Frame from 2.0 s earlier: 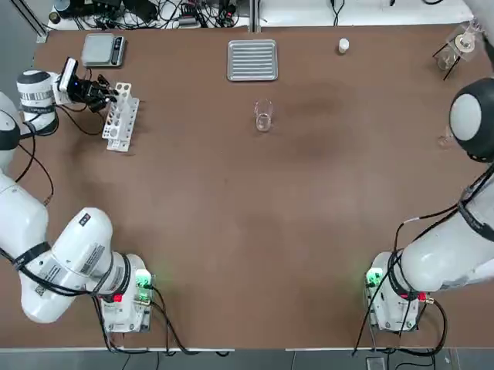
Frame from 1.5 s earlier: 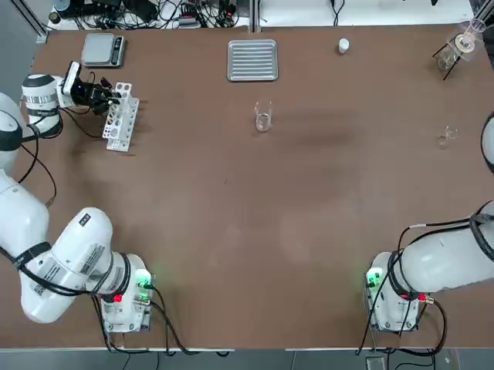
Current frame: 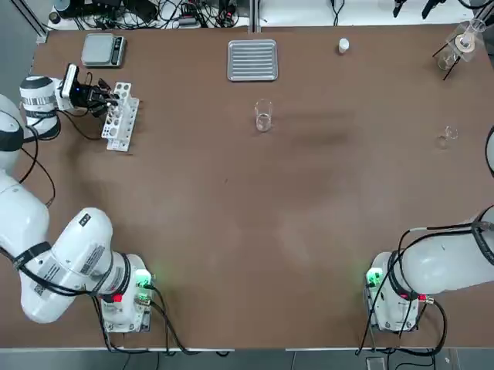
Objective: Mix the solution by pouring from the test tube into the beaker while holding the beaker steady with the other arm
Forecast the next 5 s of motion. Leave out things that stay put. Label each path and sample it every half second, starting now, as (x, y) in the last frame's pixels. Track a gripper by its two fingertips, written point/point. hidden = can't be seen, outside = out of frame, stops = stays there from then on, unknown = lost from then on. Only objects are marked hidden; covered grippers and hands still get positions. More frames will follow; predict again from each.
left gripper: (120, 97)/(117, 104) (120, 95)/(118, 104) (121, 93)/(118, 106) (120, 86)/(115, 109) (110, 77)/(106, 103) (91, 70)/(85, 98) (97, 52)/(85, 79) (126, 39)/(112, 64) (144, 37)/(130, 61) outside outside

